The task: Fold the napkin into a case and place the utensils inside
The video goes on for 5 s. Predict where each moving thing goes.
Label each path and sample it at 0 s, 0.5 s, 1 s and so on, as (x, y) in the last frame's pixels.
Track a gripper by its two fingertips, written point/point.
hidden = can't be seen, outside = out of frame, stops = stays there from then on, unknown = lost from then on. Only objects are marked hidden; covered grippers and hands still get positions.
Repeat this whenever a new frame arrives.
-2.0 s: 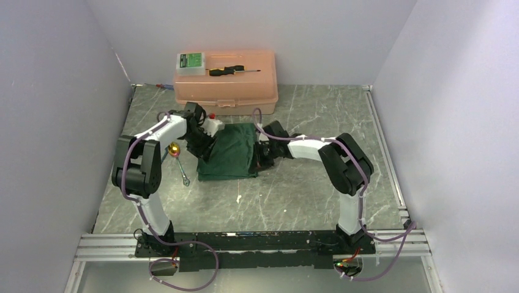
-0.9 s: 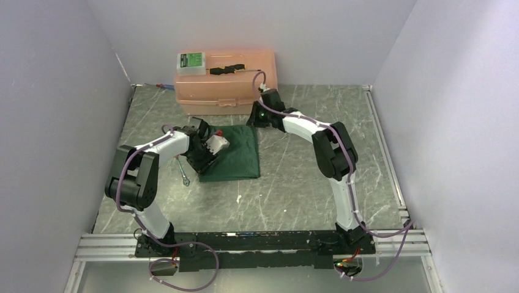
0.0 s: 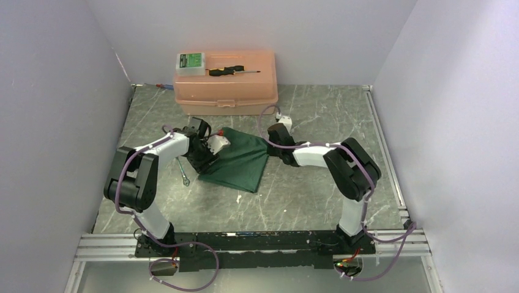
dark green napkin: (235, 159) (239, 161) (240, 161) (245, 165) (248, 168) stops
robot's left gripper: (199, 164)/(204, 172) (200, 143)/(208, 152) (193, 163)/(199, 171) (207, 164)/(210, 168) (206, 163)/(208, 166) (204, 161)/(208, 166) (211, 171)/(213, 173) stops
robot's right gripper: (270, 148)/(270, 148) (274, 148)/(279, 148) (271, 141)/(282, 144) (281, 152)/(281, 153) (270, 136)/(282, 138) (242, 137)/(253, 135) (244, 138)/(253, 136) (245, 132)/(254, 130) (242, 134)/(249, 133) (242, 134)/(246, 133) (247, 133)/(248, 133)

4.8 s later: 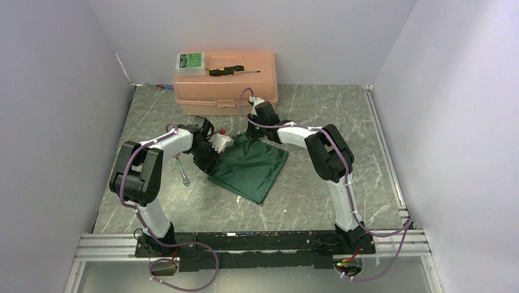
robot's left gripper: (210, 173)/(211, 174) (205, 168)/(212, 175) (212, 153)/(220, 162) (228, 151)/(233, 157) (236, 147)/(240, 155) (239, 149)/(241, 155) (231, 153)/(233, 157) (224, 165)/(227, 169) (219, 169)/(221, 172) (216, 170)/(217, 171) (215, 167)/(218, 171)
robot's right gripper: (247, 134)/(247, 134) (248, 136)/(248, 136) (246, 141)/(246, 141) (245, 139)/(245, 139) (245, 144)/(245, 144) (248, 150)/(248, 150) (257, 170)/(258, 170) (258, 187)/(261, 183) (267, 172)/(271, 170) (287, 153)/(296, 153) (283, 159)/(290, 159)

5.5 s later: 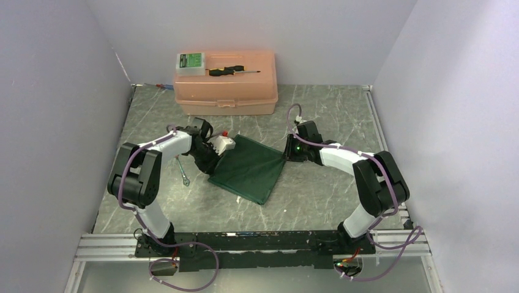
robot's right gripper: (283, 158)/(287, 158) (286, 155)/(286, 155) (286, 154)/(287, 154) (289, 147)/(292, 148) (283, 153)/(283, 153) (283, 153)/(283, 153) (276, 151)/(278, 152) (275, 157)/(278, 158) (276, 155)/(278, 156) (278, 149)/(280, 150) (269, 157)/(272, 158)

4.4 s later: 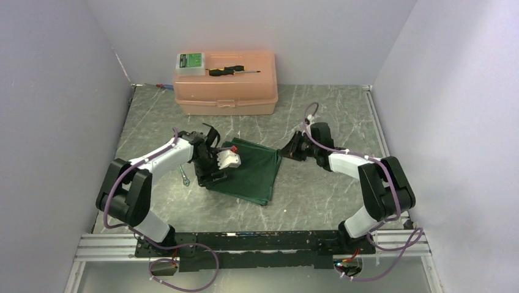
robot's left gripper: (207, 171)/(210, 186) (212, 168)/(214, 180) (210, 162)/(214, 168) (214, 150)/(218, 157) (218, 151)/(222, 156) (221, 148)/(224, 153) (218, 143)/(225, 153) (219, 168)/(223, 176) (211, 179)/(213, 186) (199, 148)/(206, 167) (205, 174)/(202, 197)
robot's right gripper: (279, 153)/(281, 154) (269, 157)/(271, 158) (279, 154)/(280, 154) (282, 157)/(284, 158) (277, 160)/(280, 161) (266, 181)/(266, 181) (261, 190)/(261, 190) (262, 191)/(263, 190) (262, 191)/(263, 191) (263, 184)/(269, 180) (263, 196)/(270, 185)

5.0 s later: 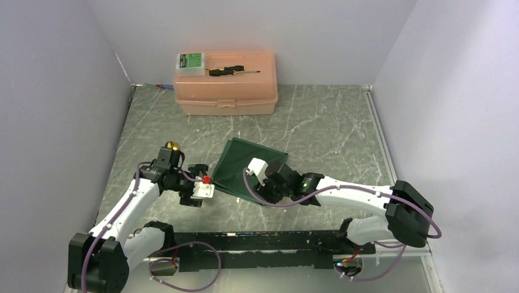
dark green napkin: (248, 170) (248, 170) (248, 170) (249, 170) (250, 170) (250, 170) (249, 169) (247, 167) (248, 159) (236, 193) (235, 200)
robot's left gripper: (207, 176)/(203, 198) (217, 178)/(209, 195) (216, 181)/(211, 188) (218, 180)/(217, 180) (217, 180)/(217, 180) (217, 179)/(217, 179) (216, 179)/(216, 179) (214, 179)/(214, 179) (214, 155)/(214, 155) (201, 192)/(201, 192) (208, 180)/(208, 180)
robot's right gripper: (264, 196)/(270, 185) (263, 197)/(268, 185) (262, 198)/(266, 186) (261, 204)/(264, 191) (260, 211)/(262, 194) (258, 202)/(260, 191) (255, 203)/(256, 194) (256, 197)/(256, 197) (254, 181)/(254, 181) (254, 206)/(254, 205) (259, 178)/(259, 177)

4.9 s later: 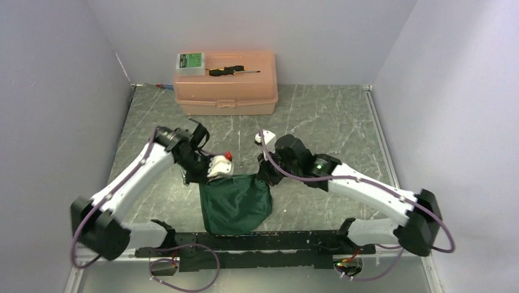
dark green napkin: (235, 203) (235, 178) (237, 174) (238, 172) stops
robot's left gripper: (207, 184)/(207, 184) (218, 150)/(218, 150) (216, 128)/(222, 139) (215, 129)/(221, 138) (223, 151)/(226, 161) (239, 167)/(240, 176) (224, 141)/(228, 148) (227, 139)/(231, 146) (224, 127)/(232, 142) (243, 163)/(245, 178) (260, 186)/(260, 193)
robot's right gripper: (258, 177)/(258, 176) (260, 158)/(260, 158) (268, 153)/(278, 150) (271, 147)/(273, 146) (277, 155)/(277, 155) (280, 151)/(281, 151) (264, 152)/(264, 152) (267, 154)/(267, 154) stops

